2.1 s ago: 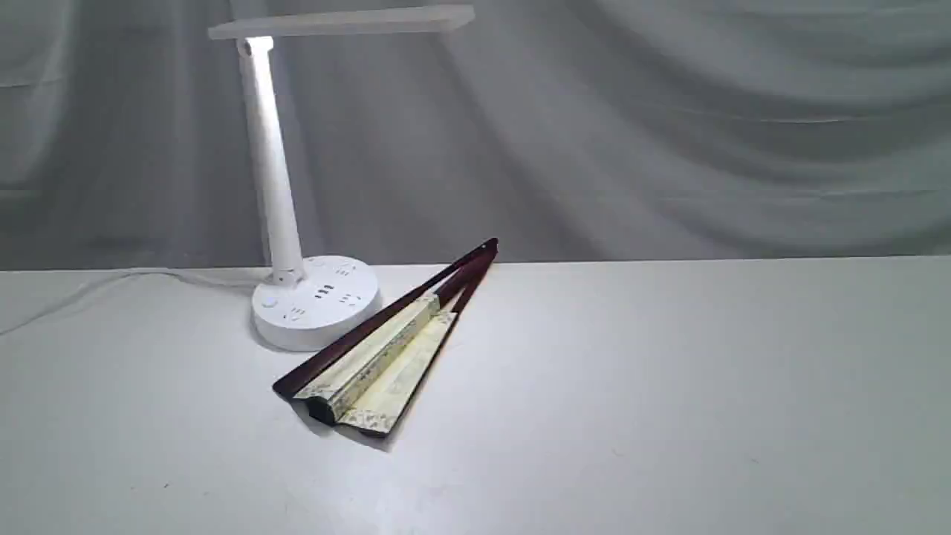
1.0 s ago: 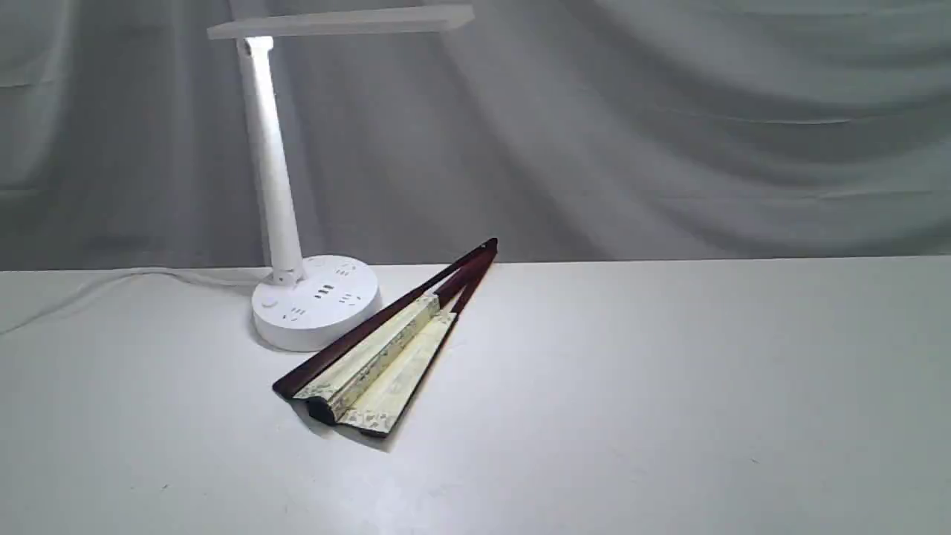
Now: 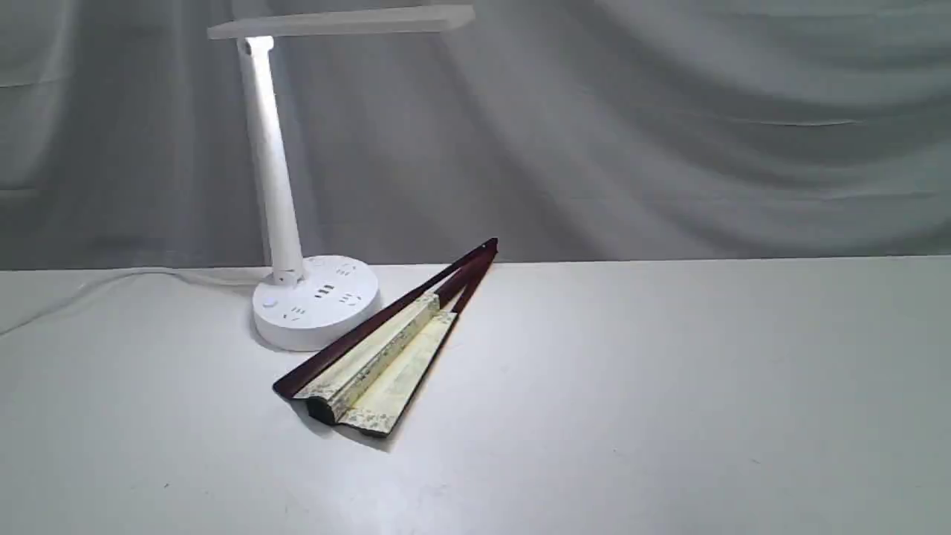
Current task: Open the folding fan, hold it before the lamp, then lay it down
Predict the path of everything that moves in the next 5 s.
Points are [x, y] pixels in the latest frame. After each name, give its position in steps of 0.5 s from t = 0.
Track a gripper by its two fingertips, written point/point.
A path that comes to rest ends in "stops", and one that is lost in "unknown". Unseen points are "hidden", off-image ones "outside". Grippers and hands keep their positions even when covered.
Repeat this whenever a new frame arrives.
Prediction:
folding paper fan: [389, 349] [389, 349] [389, 349] [389, 349] [389, 349] [389, 349] [389, 349] [389, 349] [396, 349] [403, 349] [419, 355]
robot's left gripper: outside outside outside [47, 337]/[58, 336] [89, 370]/[112, 370] [189, 409]/[220, 411] [284, 352]/[314, 354] [313, 350]/[354, 351] [344, 369]/[385, 373] [351, 370]/[390, 378] [352, 386]/[388, 401]
robot's right gripper: outside outside outside [885, 334]/[929, 326] [843, 380]/[883, 376] [829, 412]/[867, 408] [820, 427]/[857, 424] [825, 422]/[862, 416] stops

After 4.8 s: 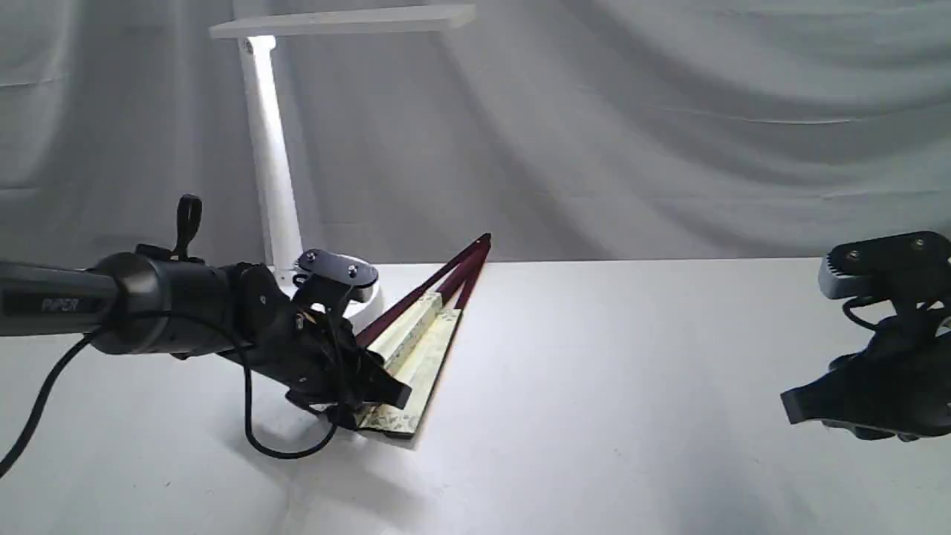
folding paper fan: [404, 349] [440, 363] [500, 399] [530, 455] [538, 443] [542, 413] [544, 404] stops
robot's left gripper: [351, 382]/[389, 396] [379, 400]/[403, 415] [417, 428]/[432, 453] [429, 447]/[425, 478] [453, 420]/[445, 451] [446, 367]/[441, 397] [456, 335]/[463, 393] [460, 317]/[502, 353] [443, 364]/[473, 371] [449, 382]/[449, 382] [447, 386]/[447, 386]
robot's right gripper: [825, 416]/[862, 410] [825, 416]/[862, 410] [825, 417]/[862, 410] [826, 426]/[863, 419] [827, 434]/[863, 425] [827, 433]/[863, 425] [818, 430]/[870, 417] [787, 378]/[839, 372] [740, 364]/[785, 366] [737, 338]/[748, 340] [728, 385]/[732, 386]

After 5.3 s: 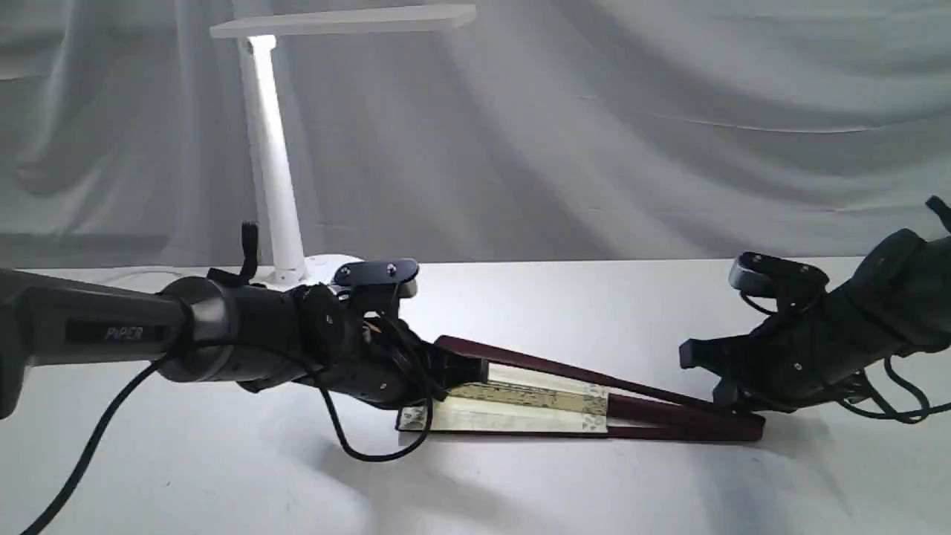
folding paper fan: [547, 403] [550, 409] [551, 412] [555, 414] [559, 414] [562, 413] [563, 414] [564, 414] [559, 409] [546, 395] [556, 360]
robot's left gripper: [441, 387]/[441, 387] [435, 365]/[435, 365] [438, 376]/[438, 376] [463, 363]/[463, 363] [475, 351]/[475, 351] [465, 339]/[466, 339] [389, 400]/[390, 400] [375, 417]/[376, 417] [374, 419]/[375, 419] stops
robot's right gripper: [720, 403]/[724, 404] [704, 440]/[708, 441] [699, 450]/[703, 451] [694, 457]/[698, 458] [664, 444]/[668, 446] [656, 416]/[680, 425] [627, 395]/[654, 410] [601, 404]/[626, 420] [581, 408]/[601, 420] [570, 405]/[575, 410] [585, 361]/[588, 366]

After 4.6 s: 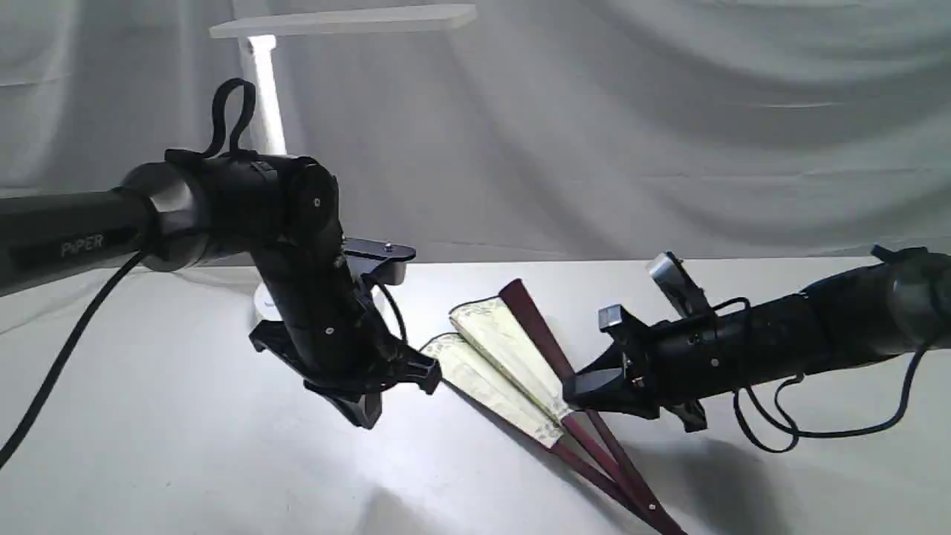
folding paper fan: [544, 392] [559, 352] [568, 339] stops
robot's left gripper: [373, 419]/[374, 420] [372, 424]/[373, 424] [400, 406]/[401, 406] [386, 368]/[386, 368] [330, 342]/[330, 342] [376, 335]/[376, 335] [411, 379]/[446, 355] [473, 368]/[488, 323] [494, 341]/[498, 295] [502, 337]/[505, 291] [524, 326]/[525, 308]
robot's right gripper: [566, 396]/[570, 400] [592, 349]/[594, 354] [597, 335]/[599, 340] [596, 324]/[598, 330] [597, 327]/[598, 333] stops

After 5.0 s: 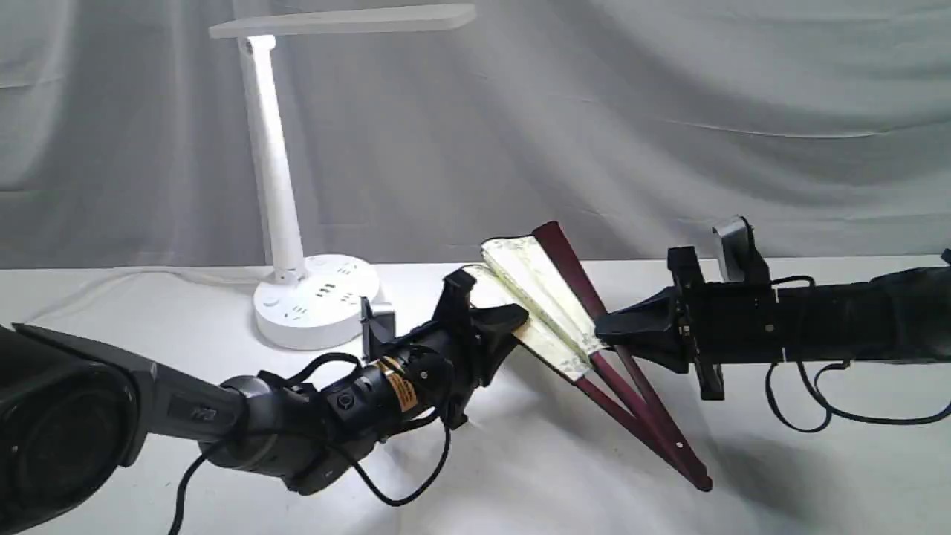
folding paper fan: [568, 334] [563, 331] [571, 326] [578, 321] [590, 311] [606, 297] [626, 276] [644, 265] [661, 257] [669, 244] [665, 233]
robot's left gripper: [524, 326]/[525, 308] [529, 309]/[529, 308] [514, 319]/[513, 317] [517, 326]/[517, 324] [522, 322]/[522, 320] [528, 325]/[528, 324] [521, 316]/[521, 315] [519, 315]/[519, 313] [509, 308]/[509, 307] [510, 283]/[509, 281] [493, 281]/[493, 280]
robot's right gripper: [596, 333]/[598, 338] [595, 330]/[596, 336] [594, 308]/[595, 314] [606, 305]/[607, 310] [607, 289]/[608, 295] [652, 271]/[653, 277] [715, 256]/[715, 262] [746, 259]/[746, 265] [796, 258]/[796, 263] [821, 256]/[820, 263] [838, 259]/[838, 266]

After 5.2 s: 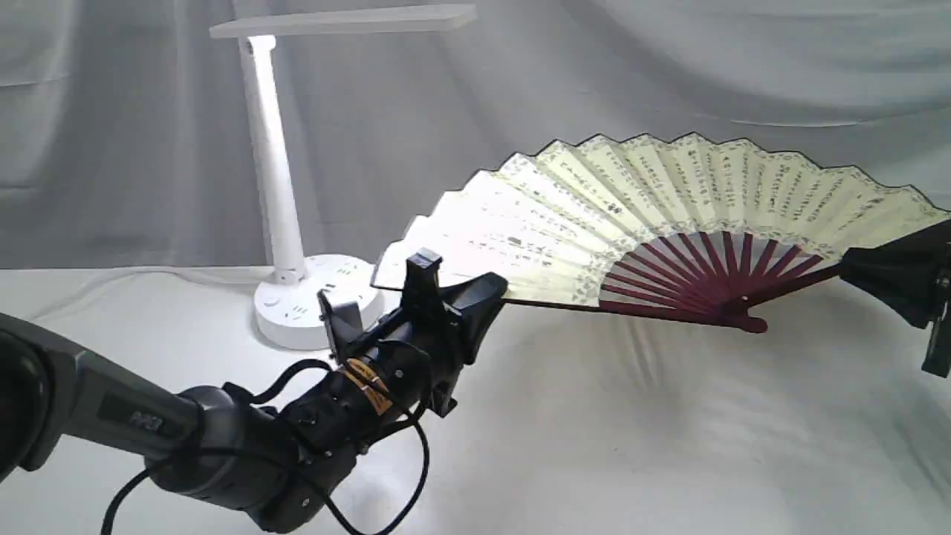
folding paper fan: [664, 230] [664, 235] [586, 237] [505, 239] [433, 227] [433, 175] [442, 140] [437, 129] [425, 123] stops
robot's left gripper: [496, 282]/[496, 280] [496, 286]/[496, 285] [448, 286]/[448, 284] [362, 307]/[361, 304] [273, 306]/[272, 303] [250, 279]/[248, 275] [246, 267]/[243, 264] [215, 234]/[213, 230] [206, 225]/[204, 221] [205, 221]/[201, 216] [202, 217]/[198, 211]
robot's right gripper: [849, 262]/[848, 269] [854, 268]/[853, 275] [795, 255]/[795, 262] [716, 252]/[715, 259] [651, 246]/[651, 253] [660, 159]/[660, 167] [670, 106]/[669, 115] [665, 105]/[664, 114] stops

